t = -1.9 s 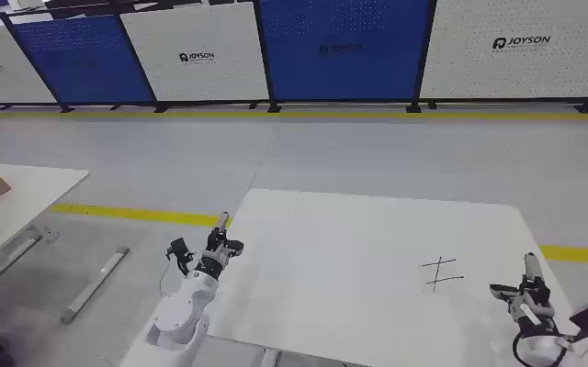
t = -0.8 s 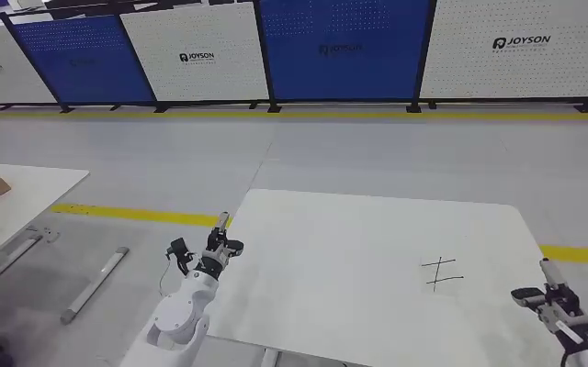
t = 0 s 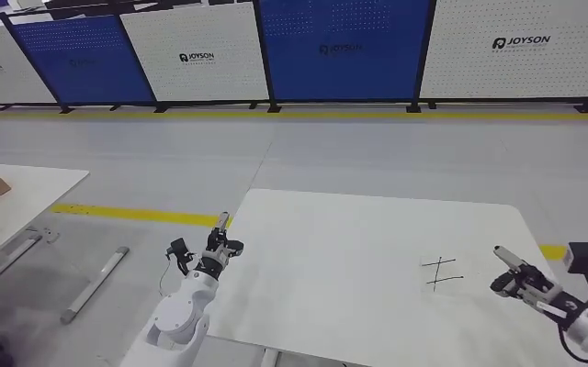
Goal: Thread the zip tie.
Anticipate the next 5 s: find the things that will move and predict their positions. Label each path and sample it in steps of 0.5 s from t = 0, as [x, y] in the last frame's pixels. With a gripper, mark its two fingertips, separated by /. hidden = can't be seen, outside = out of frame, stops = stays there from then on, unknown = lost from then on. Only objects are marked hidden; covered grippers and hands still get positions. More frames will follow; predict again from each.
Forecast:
robot's right gripper: [496, 248]/[494, 279] [474, 248]/[478, 282] [473, 254]/[477, 285] [481, 253]/[488, 288] [483, 250]/[491, 281] [463, 244]/[482, 277] [450, 251]/[471, 281] [453, 253]/[472, 282] [453, 255]/[473, 282] [450, 259]/[469, 284] [453, 266]/[463, 278]

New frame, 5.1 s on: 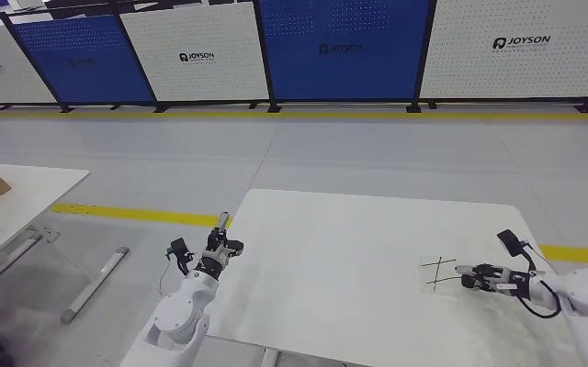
black zip tie: [445, 280] [445, 280] [447, 279] [459, 272] [459, 272] [424, 257] [412, 252] [407, 251] [406, 250] [406, 250] [391, 250]
robot's left gripper: [236, 241]/[224, 210] [236, 241]/[224, 210] [236, 241]/[224, 210] [236, 241]/[224, 210] [236, 241]/[224, 210] [236, 241]/[224, 210] [236, 241]/[224, 210] [236, 241]/[224, 210] [257, 244]/[255, 215] [287, 254]/[298, 228] [305, 272]/[311, 246]
robot's right gripper: [454, 267]/[462, 278] [453, 268]/[461, 278] [459, 272]/[460, 272] [475, 265]/[475, 265] [475, 265]/[475, 265] [442, 245]/[442, 246] [425, 247]/[425, 247] [420, 245]/[420, 245] [420, 245]/[420, 245] [420, 245]/[420, 245] [405, 245]/[405, 245]

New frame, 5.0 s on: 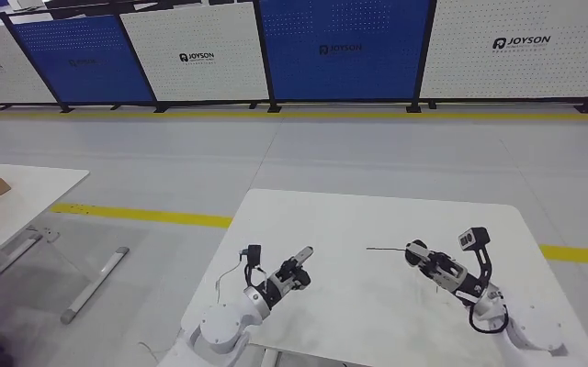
black zip tie: [391, 250] [381, 257] [374, 258] [366, 259] [358, 260] stops
robot's left gripper: [305, 272]/[311, 246] [327, 281]/[337, 259] [355, 292]/[365, 270] [360, 284]/[365, 259] [359, 272]/[365, 245] [354, 268]/[363, 245] [357, 257]/[361, 243] [362, 259]/[365, 250] [363, 252]/[363, 252] [364, 253]/[364, 253] [362, 258]/[365, 251]
robot's right gripper: [405, 245]/[405, 245] [395, 252]/[395, 252] [375, 252]/[375, 252] [375, 252]/[374, 252] [372, 255]/[372, 256] stops

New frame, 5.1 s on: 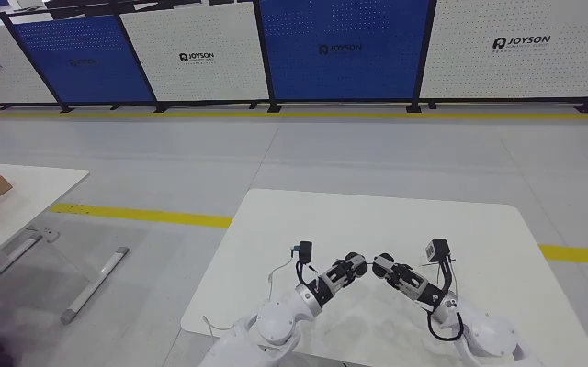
black zip tie: [359, 263] [359, 263] [359, 262] [359, 262] [356, 264] [351, 266] [350, 261] [347, 248] [342, 237] [346, 244] [347, 256]
robot's left gripper: [364, 255]/[364, 254] [364, 255]/[364, 255] [360, 262]/[365, 250] [364, 256]/[364, 256] [362, 255]/[362, 255] [359, 263]/[359, 263] [357, 252]/[357, 251] [358, 248]/[358, 248] [349, 228]/[348, 228] [357, 235]/[357, 235] [352, 252]/[352, 251]
robot's right gripper: [373, 258]/[372, 258] [373, 258]/[373, 258] [373, 258]/[373, 258] [373, 258]/[373, 258] [380, 251]/[376, 263] [405, 250]/[391, 269] stops

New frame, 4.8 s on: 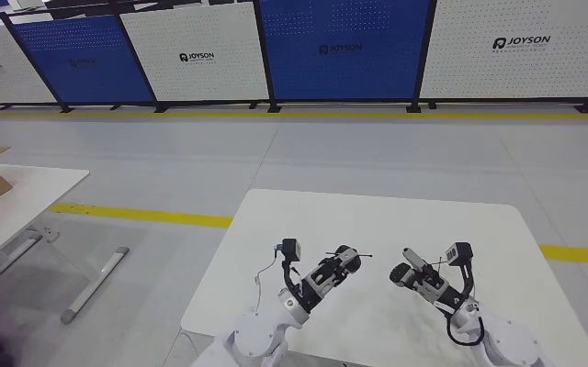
black zip tie: [349, 254] [347, 254] [352, 238] [353, 236] [361, 257] [359, 257] [366, 250] [363, 254] stops
robot's left gripper: [356, 247]/[356, 247] [352, 251]/[352, 251] [358, 223]/[358, 223] [360, 227]/[360, 227] [368, 254]/[368, 254] [365, 253]/[365, 253] [375, 237]/[375, 237] [368, 248]/[368, 248] stops
robot's right gripper: [405, 250]/[391, 269] [405, 250]/[391, 269] [405, 250]/[391, 269] [405, 250]/[391, 269] [405, 250]/[391, 269] [405, 250]/[391, 269] [405, 250]/[391, 269] [405, 250]/[391, 269] [405, 250]/[393, 268] [424, 240]/[436, 261] [419, 243]/[440, 260]

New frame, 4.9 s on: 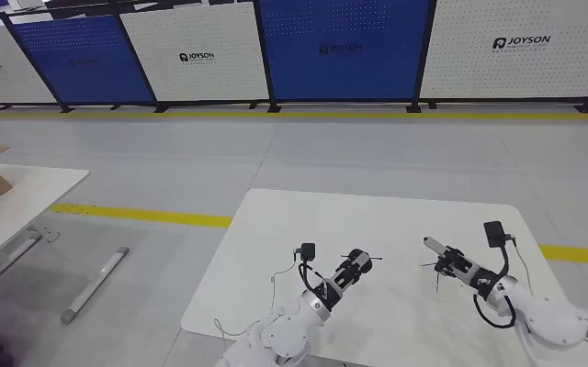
robot's right gripper: [424, 239]/[437, 260] [417, 250]/[452, 259] [417, 250]/[454, 256] [426, 259]/[468, 252] [418, 269]/[455, 258] [416, 267]/[454, 260] [416, 263]/[450, 266] [413, 257]/[457, 265] [424, 266]/[444, 270] [423, 270]/[446, 275] [422, 271]/[444, 277]

